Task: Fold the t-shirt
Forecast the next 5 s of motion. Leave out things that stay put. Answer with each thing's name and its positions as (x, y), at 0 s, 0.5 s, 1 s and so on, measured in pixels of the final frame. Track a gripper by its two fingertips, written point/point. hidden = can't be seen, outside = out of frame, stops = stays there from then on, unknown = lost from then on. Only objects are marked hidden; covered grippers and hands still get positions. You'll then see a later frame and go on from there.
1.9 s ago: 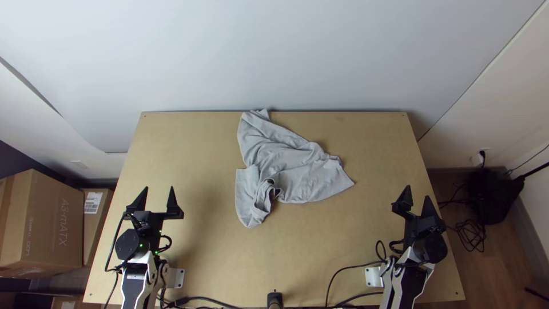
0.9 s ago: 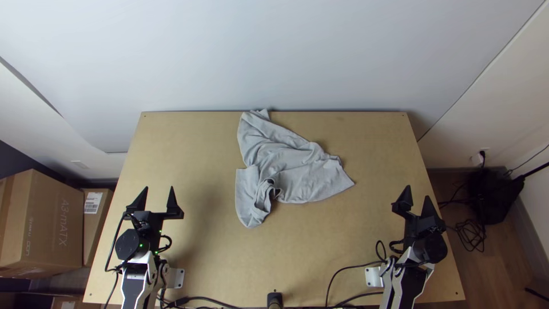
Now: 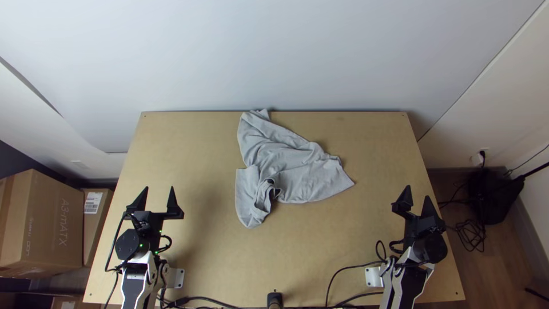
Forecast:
robot's left gripper: (149, 186)/(177, 187) (148, 186)/(176, 187) (145, 187)/(173, 188) (135, 178)/(166, 180) (131, 171)/(161, 171) (130, 181)/(159, 176) (129, 187)/(157, 180) (129, 189)/(157, 182) (128, 189)/(156, 182) (130, 191)/(158, 184) (168, 163)/(193, 160)
robot's right gripper: (408, 184)/(428, 196) (384, 183)/(404, 188) (385, 180)/(408, 183) (392, 172)/(419, 171) (372, 146)/(395, 149) (319, 168)/(338, 176) (295, 193)/(314, 203) (294, 198)/(313, 209) (292, 196)/(311, 206) (297, 189)/(316, 200) (311, 185)/(330, 197)

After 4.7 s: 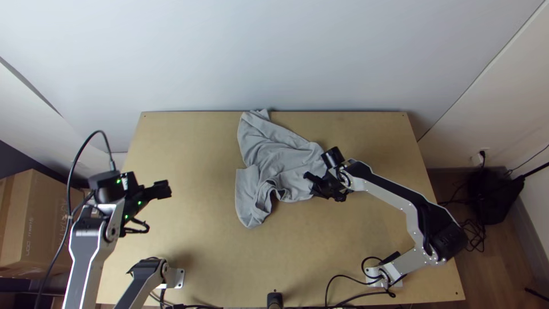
light grey t-shirt: (285, 166) (288, 170) (291, 174) (294, 178) (294, 178) (293, 178) (292, 177) (291, 177) (288, 179) (282, 187) (275, 199)
robot's left gripper: (144, 187)/(170, 181) (181, 146)/(205, 144) (215, 119)/(237, 117) (226, 111)/(246, 109) (237, 118)/(256, 117) (242, 114)/(260, 114) (245, 117)/(262, 117) (245, 115)/(263, 115) (207, 111)/(226, 107) (200, 198)/(219, 202) (200, 220)/(218, 230)
robot's right gripper: (301, 187)/(319, 198) (323, 182)/(340, 196) (344, 183)/(360, 198) (365, 184)/(382, 200) (360, 186)/(378, 201) (353, 187)/(371, 201) (350, 187)/(368, 201) (349, 187)/(367, 201) (346, 182)/(364, 196) (341, 177)/(357, 192) (348, 178)/(365, 192)

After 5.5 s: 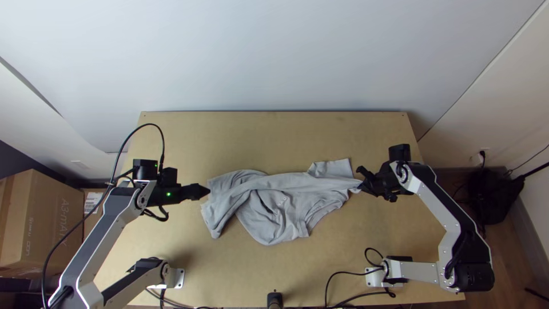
light grey t-shirt: (275, 199) (275, 199) (275, 199) (275, 199) (275, 199) (275, 199) (276, 196) (278, 179) (269, 140) (265, 119) (273, 140)
robot's left gripper: (196, 194)/(213, 192) (204, 193)/(220, 187) (206, 194)/(223, 189) (208, 191)/(226, 186) (208, 191)/(227, 186) (208, 188)/(228, 185) (202, 182)/(222, 178) (172, 152)/(193, 146) (124, 101)/(150, 92) (82, 68)/(112, 57) (125, 110)/(148, 101)
robot's right gripper: (350, 180)/(367, 194) (347, 181)/(364, 196) (345, 183)/(362, 197) (345, 183)/(362, 197) (345, 183)/(362, 197) (345, 183)/(362, 198) (345, 183)/(362, 198) (354, 129)/(371, 143) (372, 74)/(395, 83) (407, 27)/(434, 37) (374, 83)/(398, 89)

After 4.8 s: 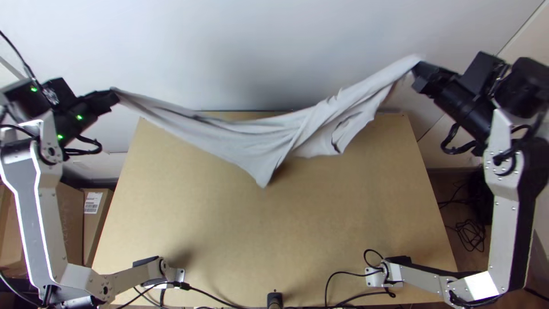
light grey t-shirt: (270, 130) (278, 154) (281, 155) (283, 156) (282, 156) (282, 156) (283, 156) (283, 156) (283, 156) (282, 155) (277, 128)
robot's left gripper: (101, 96)/(127, 85) (163, 112)/(182, 104) (189, 106)/(208, 99) (196, 101)/(220, 107) (228, 176)/(245, 197) (238, 189)/(253, 210) (248, 194)/(261, 214) (249, 189)/(263, 207) (249, 185)/(265, 202) (211, 154)/(234, 158) (160, 102)/(187, 99)
robot's right gripper: (397, 53)/(424, 60) (360, 106)/(381, 112) (360, 110)/(379, 118) (358, 108)/(376, 117) (357, 115)/(374, 124) (354, 117)/(371, 126) (351, 122)/(367, 132) (349, 124)/(365, 133) (346, 126)/(363, 135) (348, 135)/(366, 144) (351, 76)/(374, 82)

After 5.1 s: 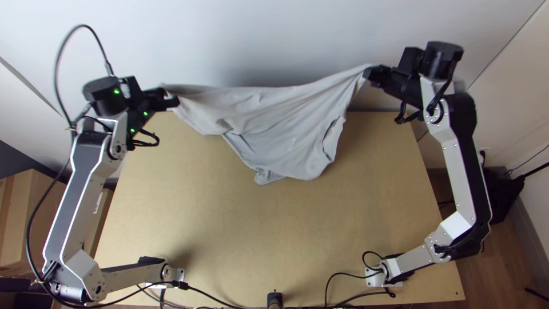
light grey t-shirt: (276, 122) (256, 86) (257, 225) (265, 227) (270, 223) (271, 196) (272, 174) stops
robot's left gripper: (150, 88)/(179, 85) (52, 64)/(93, 58) outside/(4, 178) (136, 165)/(166, 166) (175, 158)/(197, 156) (187, 132)/(206, 129) (192, 114)/(211, 109) (174, 98)/(194, 90) (155, 133)/(177, 126) (147, 155)/(171, 149) (150, 160)/(174, 155)
robot's right gripper: (354, 63)/(378, 70) (428, 27)/(457, 33) (517, 156)/(538, 138) (359, 136)/(381, 136) (332, 144)/(351, 147) (327, 118)/(344, 123) (331, 104)/(348, 111) (346, 86)/(364, 95) (371, 120)/(391, 134) (352, 217)/(376, 228) (338, 221)/(360, 229)

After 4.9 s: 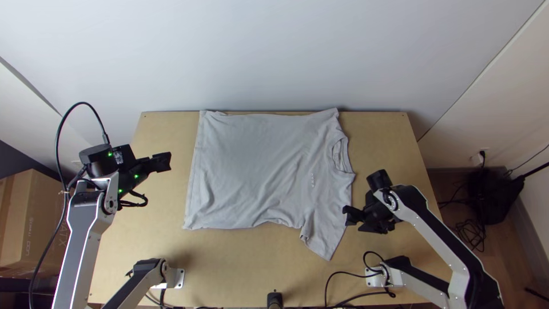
light grey t-shirt: (272, 174) (272, 174) (272, 174) (272, 174) (272, 174) (272, 174) (272, 174) (273, 173) (270, 158) (264, 132) (259, 107)
robot's left gripper: (150, 159)/(173, 154) (151, 161)/(174, 156) (163, 188)/(186, 196) (164, 212)/(180, 229) (172, 219)/(185, 236) (176, 217)/(189, 234) (179, 216)/(192, 233) (179, 208)/(195, 220) (172, 176)/(194, 179) (157, 119)/(157, 119) (118, 78)/(118, 78)
robot's right gripper: (340, 222)/(362, 230) (334, 223)/(357, 231) (331, 223)/(353, 230) (331, 223)/(353, 229) (330, 222)/(352, 228) (330, 220)/(351, 227) (330, 220)/(352, 227) (337, 207)/(358, 217) (332, 173)/(353, 178) (337, 114)/(361, 117) (373, 46)/(405, 49)

